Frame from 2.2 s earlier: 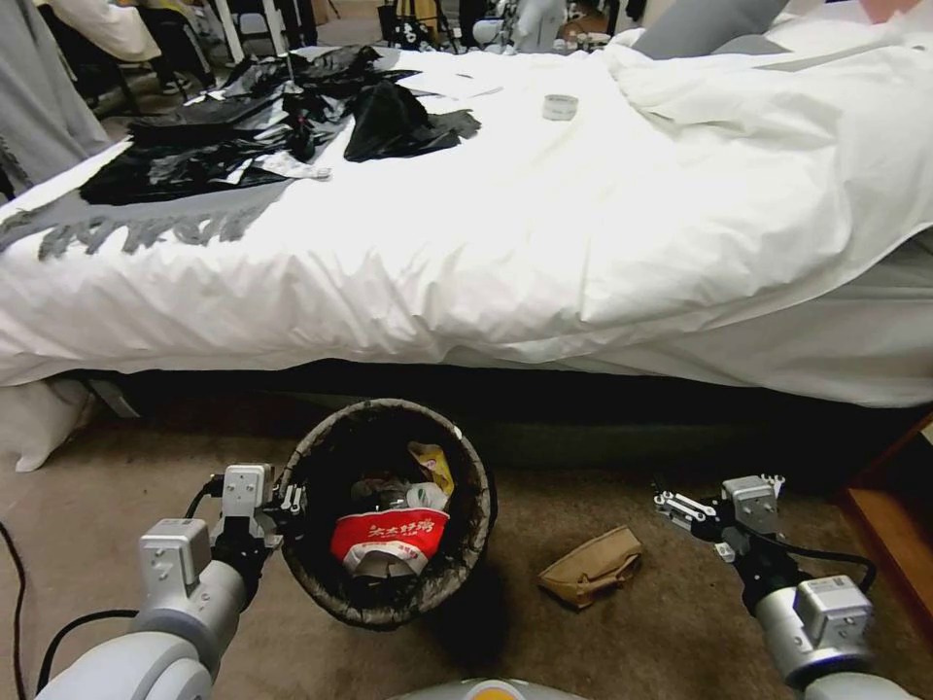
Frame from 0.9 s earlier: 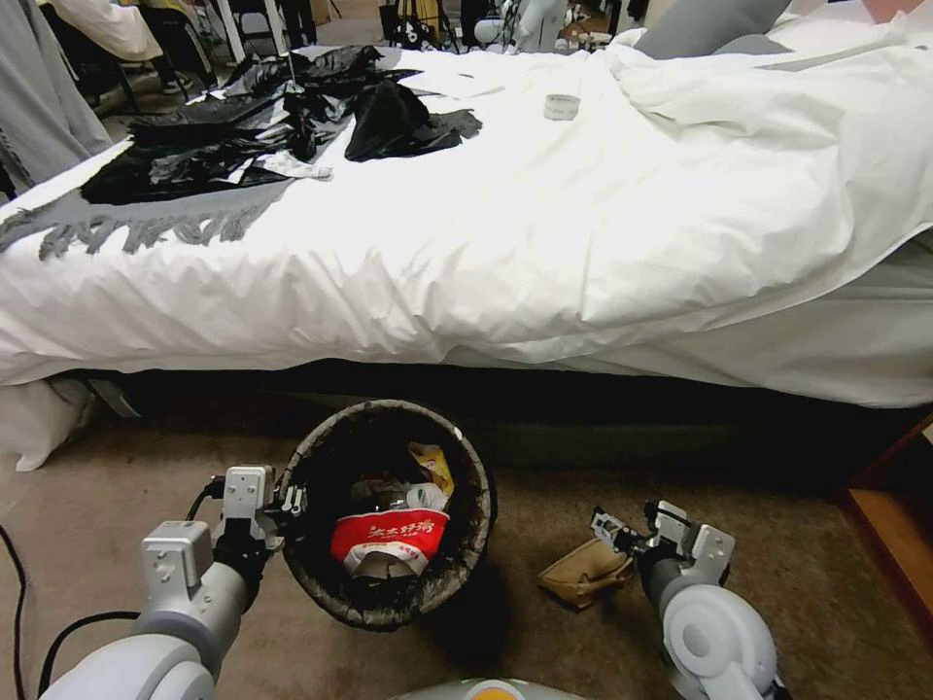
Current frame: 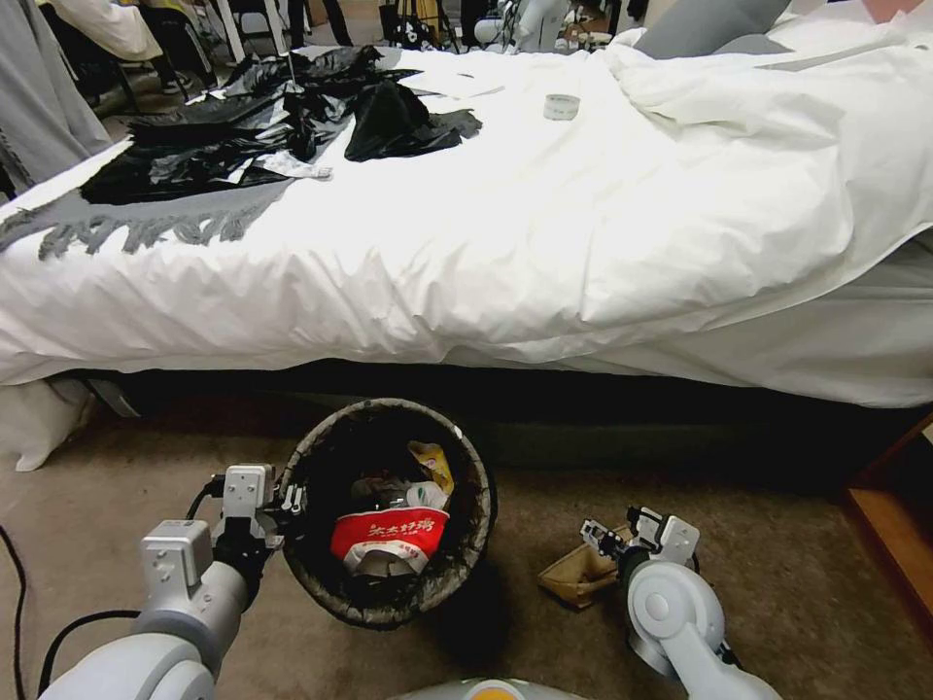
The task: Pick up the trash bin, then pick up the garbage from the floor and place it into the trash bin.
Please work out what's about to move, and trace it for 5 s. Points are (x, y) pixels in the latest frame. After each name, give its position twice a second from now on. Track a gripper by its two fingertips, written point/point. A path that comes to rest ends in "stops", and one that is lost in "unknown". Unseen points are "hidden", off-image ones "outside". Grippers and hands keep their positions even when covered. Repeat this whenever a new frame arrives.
brown paper bag: (590, 567) (590, 567) (590, 567) (589, 567) (588, 566) (594, 551) (605, 518) (617, 486) (574, 432) (519, 388) (454, 415)
robot's right gripper: (644, 555)/(590, 522) (644, 559)/(592, 526) (642, 566)/(591, 533) (643, 580)/(592, 546) (622, 570)/(592, 551) (612, 556)/(609, 554) (613, 548)/(613, 548) (632, 468)/(632, 468) (590, 408)/(589, 408) (520, 356)/(519, 356) (446, 372)/(445, 372)

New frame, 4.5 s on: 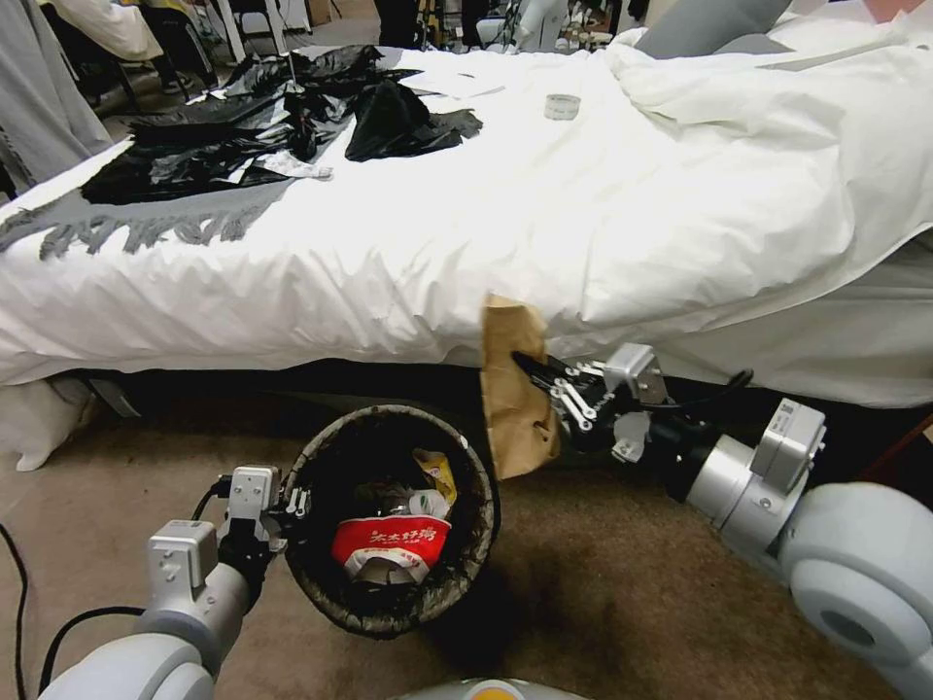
brown paper bag: (519, 388) (454, 415) (409, 450) (392, 497) (405, 505) (408, 510) (400, 510) (397, 508) (395, 507) stops
robot's right gripper: (520, 356)/(519, 356) (446, 372)/(445, 372) (404, 431)/(404, 431) (393, 473)/(390, 476) (414, 453)/(386, 499) (496, 379)/(434, 447) (653, 394)/(573, 428) (714, 427)/(624, 445) (728, 442)/(637, 455) (733, 457)/(643, 468) (722, 463)/(636, 474)

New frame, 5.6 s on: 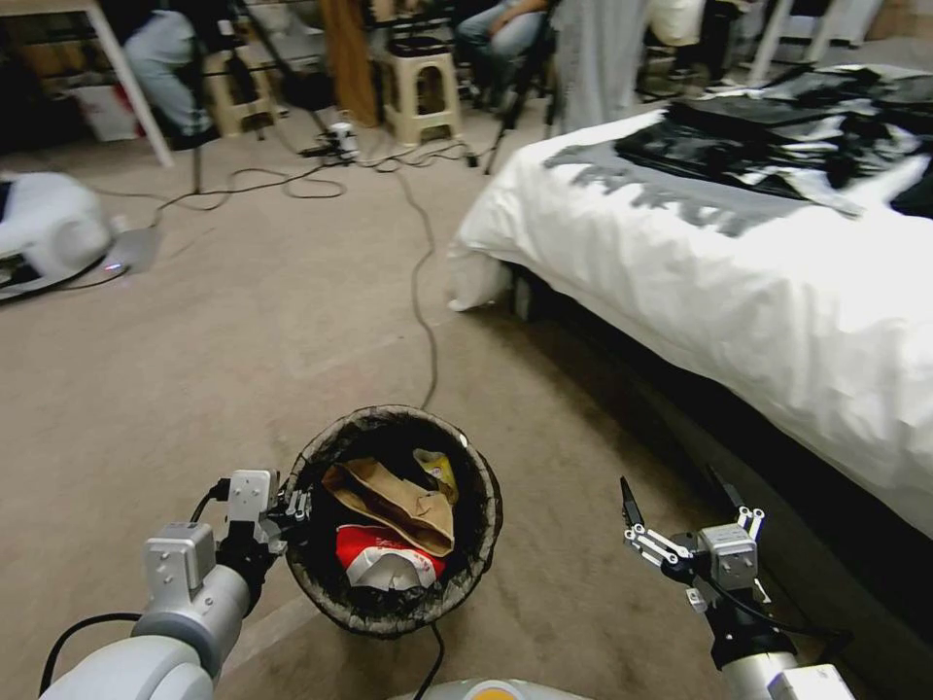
round trash bin with black liner: (394, 522) (392, 522) (391, 520) (390, 517) (399, 519) (405, 531) (404, 549) stops
brown paper bag: (392, 505) (391, 505) (390, 504) (388, 501) (398, 501) (404, 516) (403, 538) stops
robot's left gripper: (308, 469)/(310, 469) (308, 470)/(309, 470) (306, 469)/(307, 469) (307, 467)/(308, 467) (317, 460)/(318, 460) (334, 472)/(334, 472) (327, 504)/(327, 504) (321, 519)/(322, 519) (323, 521)/(324, 521) (324, 523)/(325, 523) (315, 527)/(339, 525)
robot's right gripper: (707, 468)/(624, 481) (704, 467)/(621, 481) (704, 466)/(622, 479) (706, 465)/(623, 477) (708, 468)/(625, 479) (702, 467)/(620, 479) (695, 468)/(614, 480) (692, 469)/(611, 481) stops

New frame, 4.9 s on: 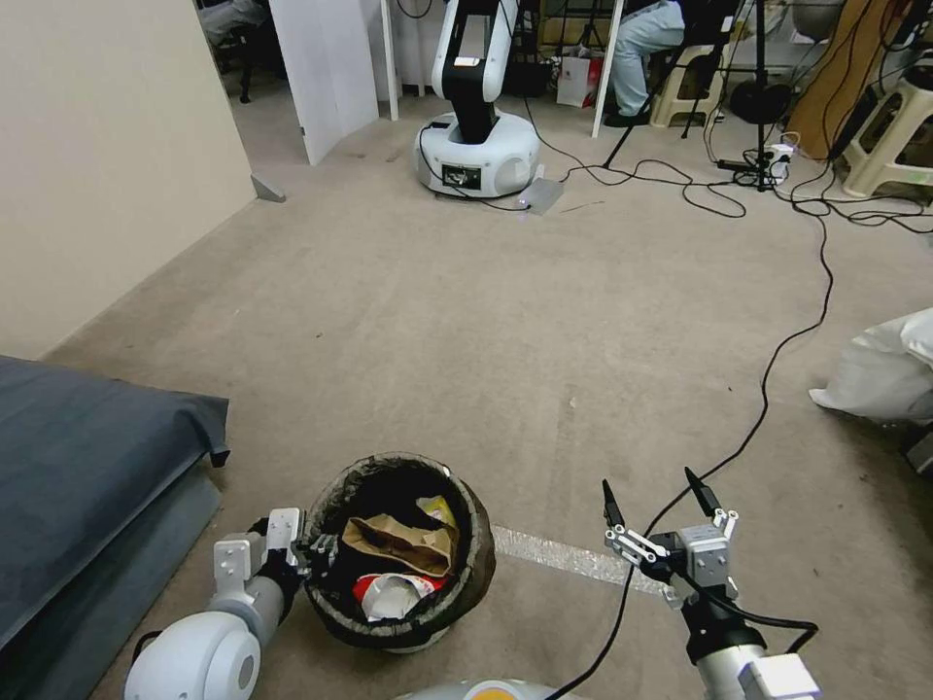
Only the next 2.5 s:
robot's left gripper: (320, 527)/(336, 525) (296, 523)/(350, 519) (282, 508)/(347, 505) (230, 453)/(307, 452) (170, 457)/(262, 448) (160, 450)/(258, 439)
robot's right gripper: (686, 472)/(607, 484) (682, 469)/(603, 481) (677, 470)/(598, 483) (692, 468)/(611, 478) (757, 478)/(665, 473) (774, 485)/(677, 478)

